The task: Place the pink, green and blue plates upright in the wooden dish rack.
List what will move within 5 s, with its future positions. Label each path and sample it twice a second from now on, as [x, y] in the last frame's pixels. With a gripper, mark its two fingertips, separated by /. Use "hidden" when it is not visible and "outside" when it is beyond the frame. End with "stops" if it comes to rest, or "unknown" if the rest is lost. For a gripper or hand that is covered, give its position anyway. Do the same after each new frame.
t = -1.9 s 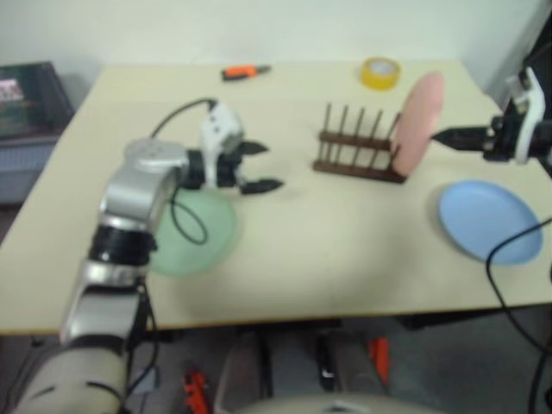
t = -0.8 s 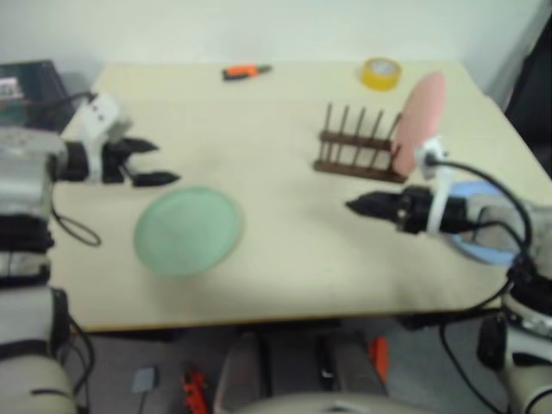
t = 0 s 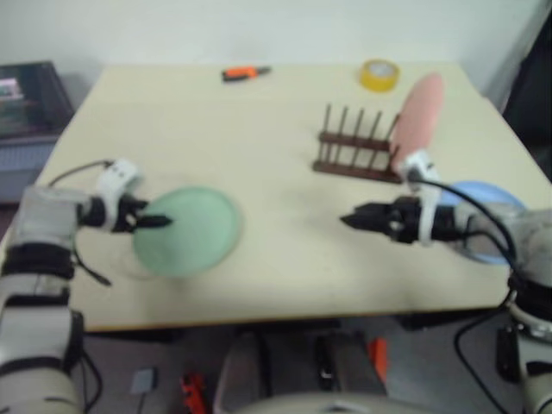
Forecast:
green plate: [187, 231] [197, 222] [224, 135] [245, 85] [257, 90] [260, 92] [266, 83] [297, 71] [340, 67] [384, 64] [393, 71]
left gripper: [173, 221]/[151, 204] [170, 195]/[163, 198] [191, 104]/[186, 109] [208, 51]/[204, 56] [219, 56]/[215, 61] [224, 55]/[216, 58] [221, 53]/[195, 42] [219, 61]/[181, 35] [225, 72]/[192, 47] [232, 84]/[204, 58] [232, 89]/[206, 63]
right gripper: [339, 218]/[353, 210] [339, 200]/[353, 191] [297, 161]/[314, 152] [269, 141]/[289, 130] [266, 146]/[287, 132] [269, 142]/[281, 133] [274, 131]/[281, 126] [301, 109]/[307, 106] [340, 85]/[346, 85] [379, 62]/[385, 63] [392, 61]/[397, 63]

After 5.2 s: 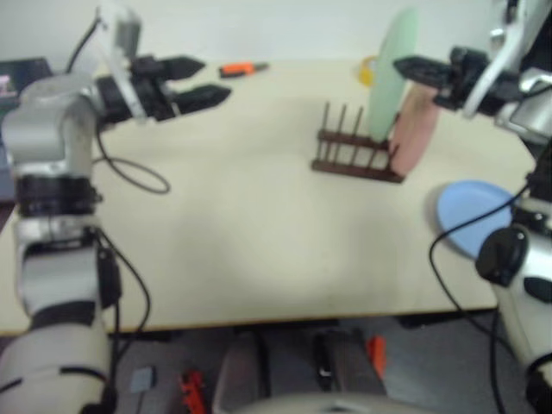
green plate: [392, 74] [386, 78] [386, 92] [381, 117] [381, 117] [381, 117] [381, 117] [381, 117] [376, 117] [392, 116] [384, 116]
blue plate: [489, 222] [489, 222] [489, 222] [489, 222] [492, 223] [492, 223] [492, 223] [493, 225] hidden [446, 0] [376, 0]
left gripper: [232, 91]/[206, 65] [230, 97]/[204, 71] [229, 101]/[203, 74] [230, 101]/[203, 74] [272, 174]/[263, 135] [334, 229]/[331, 186] [347, 234]/[342, 191] [341, 223]/[335, 180] [303, 168]/[288, 132] [289, 166]/[271, 134] [286, 168]/[267, 135]
right gripper: [392, 64]/[398, 66] [387, 67]/[392, 69] [386, 83]/[392, 85] [401, 70]/[410, 76] [454, 227]/[480, 197] [453, 255]/[488, 240] [446, 258]/[468, 242] [466, 238]/[474, 237] outside outside [382, 0]/[387, 0]

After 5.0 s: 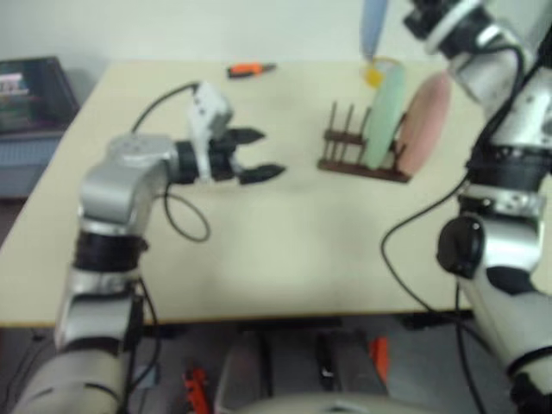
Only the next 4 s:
blue plate: [376, 0] [366, 36] [344, 50] [348, 64] [344, 79] [341, 94] [339, 102] [338, 107] [337, 113]
left gripper: [286, 168]/[267, 135] [289, 167]/[268, 135] [290, 170]/[268, 138] [289, 170]/[267, 138] [288, 170]/[267, 138] [287, 171]/[266, 139] [273, 171]/[253, 138] [239, 170]/[220, 137] [204, 169]/[187, 136]
right gripper: [382, 0]/[387, 0] [370, 14]/[375, 17] [345, 33]/[350, 36] [348, 42]/[353, 46] [340, 47]/[347, 50] [332, 52]/[341, 55] [356, 81]/[370, 78] [429, 140]/[444, 125] [501, 199]/[518, 173]

